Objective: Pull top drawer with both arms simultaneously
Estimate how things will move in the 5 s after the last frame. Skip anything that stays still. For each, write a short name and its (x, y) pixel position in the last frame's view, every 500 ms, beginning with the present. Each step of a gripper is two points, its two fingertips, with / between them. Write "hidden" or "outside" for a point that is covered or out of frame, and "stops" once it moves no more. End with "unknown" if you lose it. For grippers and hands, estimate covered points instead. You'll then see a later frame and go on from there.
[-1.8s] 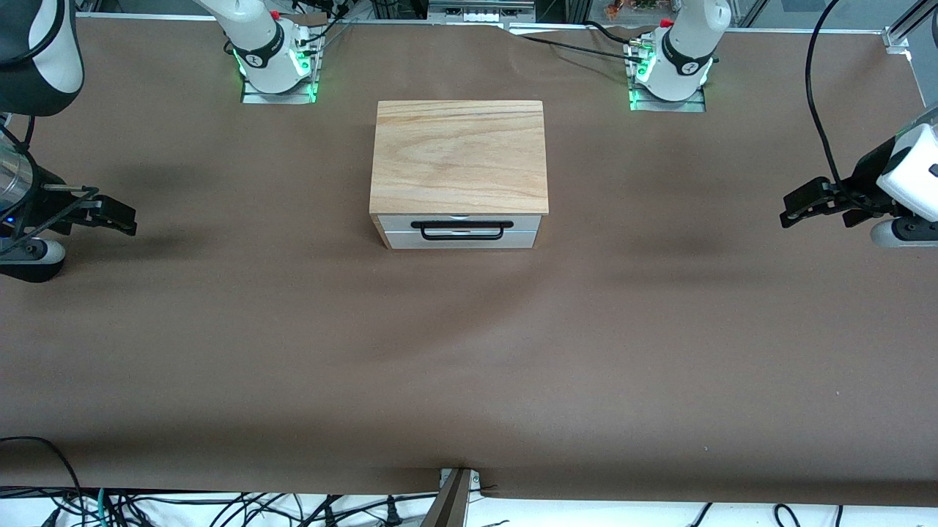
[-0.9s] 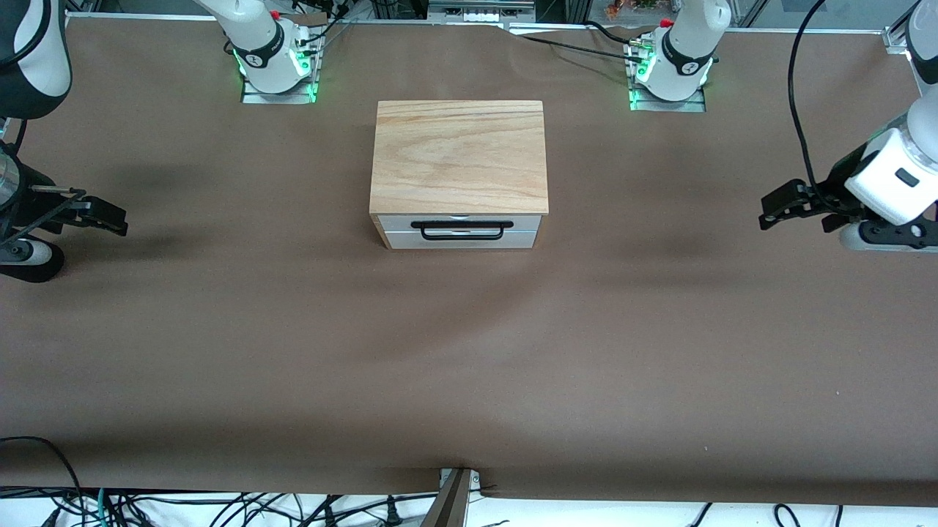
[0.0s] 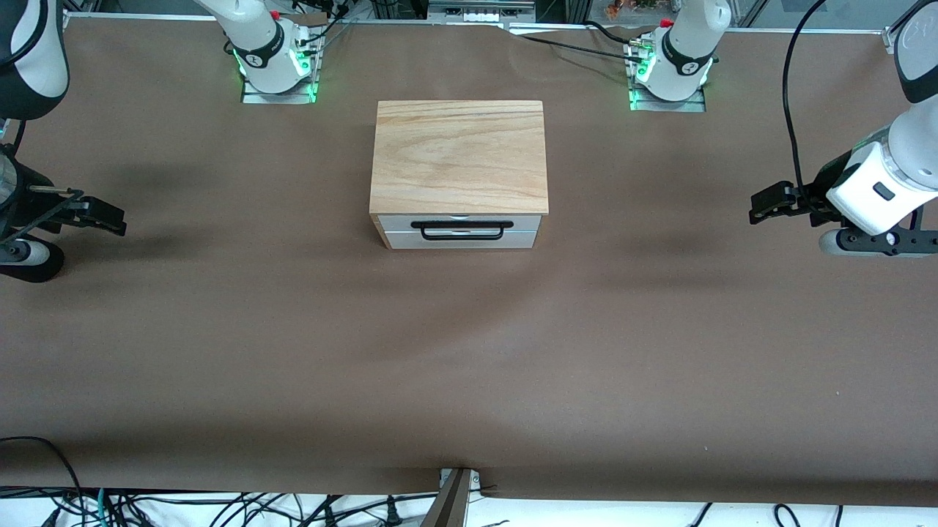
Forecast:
robot's left gripper: (753, 217)/(809, 219) (735, 216)/(787, 217) (731, 215)/(780, 216) (674, 223)/(710, 225) (615, 226)/(634, 234) (554, 234)/(562, 248) (521, 239)/(524, 258) (493, 225)/(493, 244) (491, 223)/(489, 238) stops
robot's right gripper: (62, 228)/(121, 230) (61, 228)/(119, 230) (70, 229)/(127, 231) (154, 242)/(190, 241) (246, 268)/(261, 262) (341, 273)/(343, 262) (388, 261)/(391, 245) (417, 253)/(418, 234) (424, 252)/(423, 232) (437, 247)/(436, 227) (448, 243)/(448, 231)

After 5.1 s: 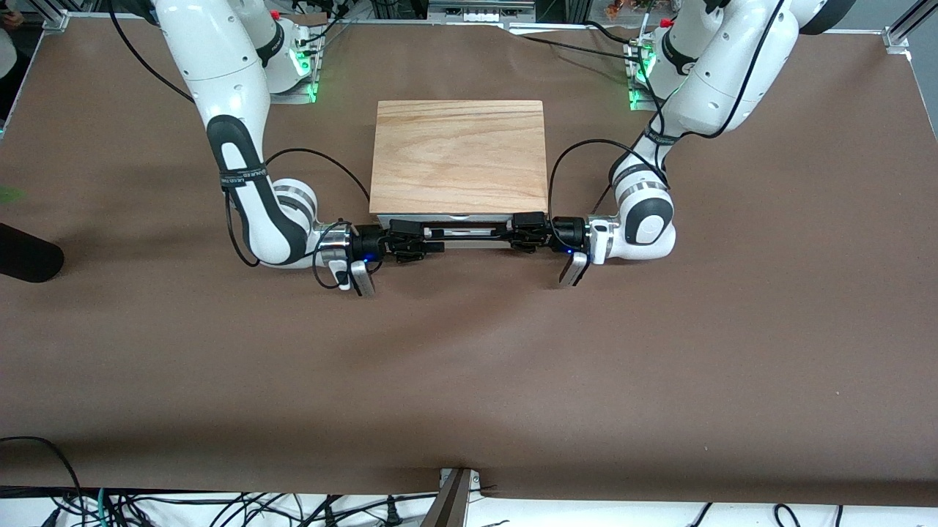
white-fronted wooden drawer with black handle: (460, 171) (460, 171) (460, 171) (460, 171) (460, 171) (460, 171) (460, 173) (460, 175) (460, 178) (460, 194) (460, 210)
robot's left gripper: (491, 230)/(490, 235) (491, 230)/(490, 234) (491, 230)/(490, 234) (491, 230)/(490, 234) (490, 230)/(490, 234) (490, 230)/(490, 234) (490, 230)/(489, 234) (490, 230)/(489, 234) (489, 239)/(488, 242) (491, 255)/(490, 258) (492, 270)/(492, 272)
robot's right gripper: (446, 245)/(445, 233) (444, 244)/(443, 235) (443, 242)/(442, 233) (443, 242)/(442, 232) (443, 240)/(442, 232) (443, 238)/(442, 232) (443, 236)/(443, 232) (443, 237)/(443, 233) (442, 244)/(441, 241) (443, 262)/(442, 258) (443, 277)/(443, 274)

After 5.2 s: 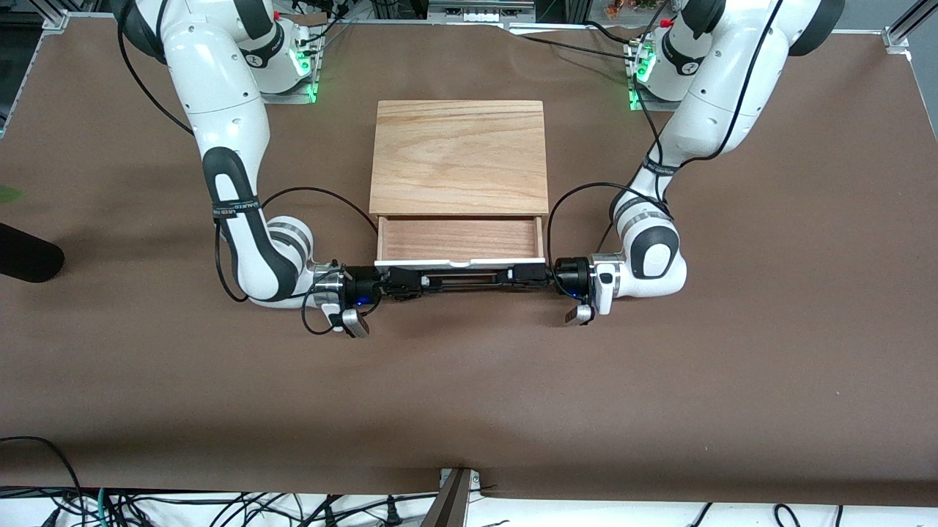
white-fronted wooden drawer with black handle: (460, 217) (460, 230) (460, 239) stops
robot's left gripper: (492, 277)/(492, 279) (492, 294)/(492, 296) (493, 300)/(493, 301) (510, 311)/(510, 312) (537, 313)/(541, 314) (594, 287)/(613, 298) (678, 229)/(714, 247) (744, 192)/(794, 208) (778, 176)/(836, 191) (768, 172)/(825, 179) (769, 173)/(825, 179)
robot's right gripper: (444, 284)/(443, 282) (443, 302)/(443, 299) (444, 308)/(444, 305) (422, 330)/(421, 323) (405, 337)/(407, 325) (354, 341)/(369, 331) (294, 340)/(321, 332) (223, 344)/(264, 335) (102, 302)/(159, 293) outside/(62, 224) (31, 196)/(93, 196)

